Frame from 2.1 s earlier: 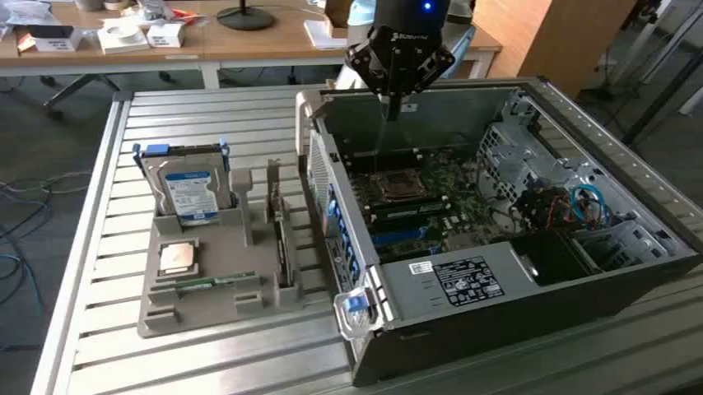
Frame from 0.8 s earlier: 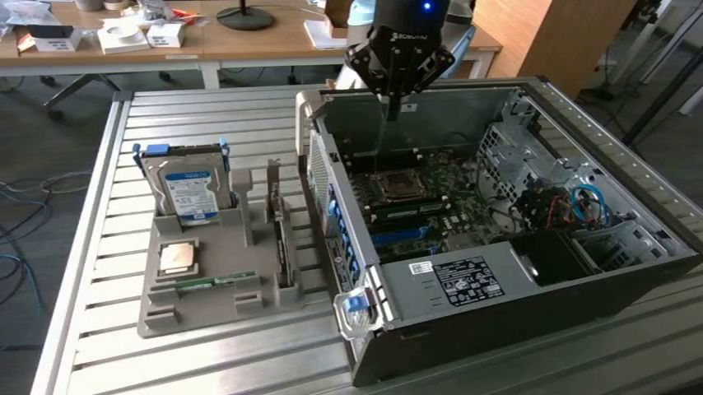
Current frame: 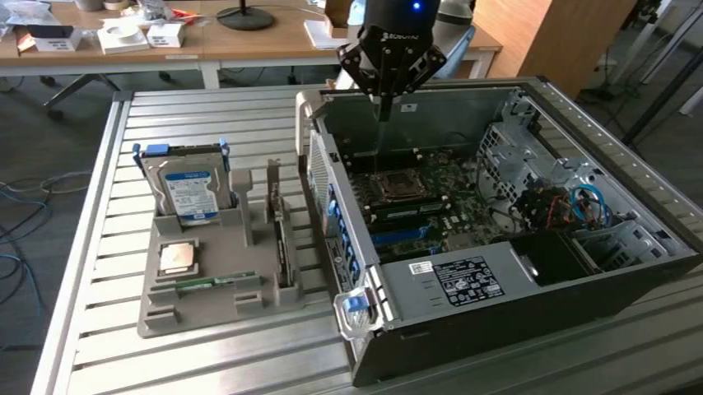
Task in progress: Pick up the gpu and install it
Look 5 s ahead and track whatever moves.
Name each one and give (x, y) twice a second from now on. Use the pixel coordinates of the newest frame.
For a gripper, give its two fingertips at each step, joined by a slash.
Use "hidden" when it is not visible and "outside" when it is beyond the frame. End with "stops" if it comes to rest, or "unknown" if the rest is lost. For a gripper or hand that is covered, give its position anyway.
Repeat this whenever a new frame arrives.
gripper: (380, 116)/(380, 116) (373, 117)/(372, 117) (364, 118)/(363, 118) (352, 119)/(352, 119) (339, 120)/(339, 120) (326, 121)/(326, 121) (316, 122)/(316, 122) (306, 124)/(305, 124) (296, 125)/(296, 125) (288, 126)/(287, 126) (282, 127)/(282, 127)

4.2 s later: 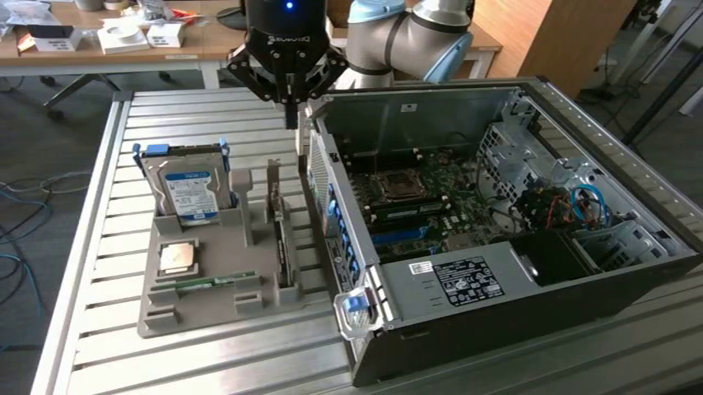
gripper: (292, 125)/(292, 125) (284, 126)/(284, 127) (282, 127)/(282, 127) (282, 127)/(282, 128) (283, 132)/(282, 132) (283, 138)/(282, 138) (282, 143)/(281, 143) (281, 148)/(281, 148) (281, 149)/(281, 149) (281, 153)/(281, 153) (282, 159)/(281, 159)

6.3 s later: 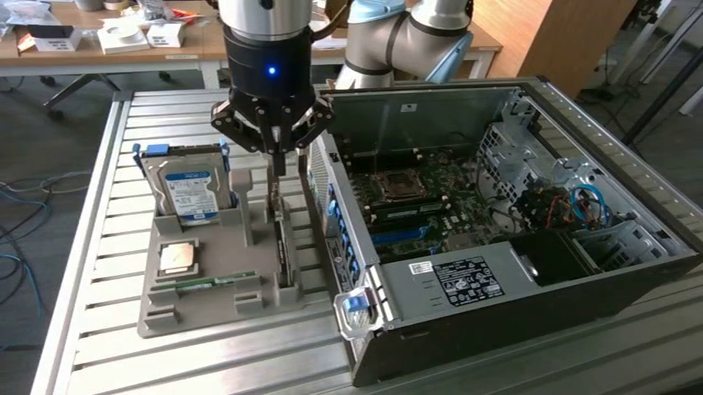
gripper: (281, 172)/(281, 172) (281, 176)/(281, 176) (281, 180)/(281, 180) (281, 183)/(281, 183) (281, 187)/(281, 187) (281, 190)/(281, 190) (281, 190)/(281, 190) (281, 190)/(281, 190) (282, 191)/(281, 191) stops

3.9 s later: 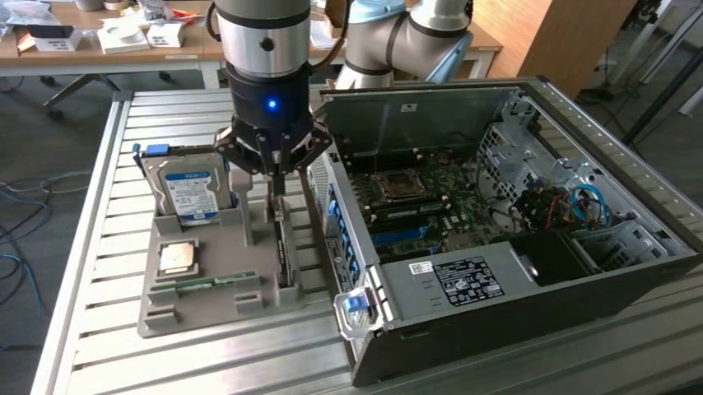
gripper: (282, 190)/(281, 190) (282, 193)/(282, 193) (283, 195)/(282, 195) (283, 196)/(282, 196) (283, 196)/(282, 196) (285, 195)/(280, 196) (288, 195)/(277, 196) (288, 198)/(277, 199) (288, 201)/(278, 202) (290, 201)/(275, 202) (296, 200)/(270, 202)

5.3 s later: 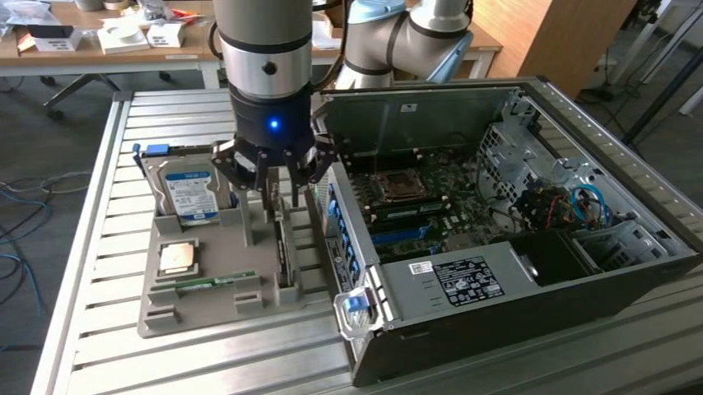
gripper: (296, 202)/(270, 205) (296, 206)/(270, 209) (296, 211)/(271, 214) (296, 215)/(272, 218) (297, 219)/(272, 222) (297, 223)/(273, 226) (297, 227)/(273, 230) (297, 230)/(273, 233) (294, 231)/(270, 234) stops

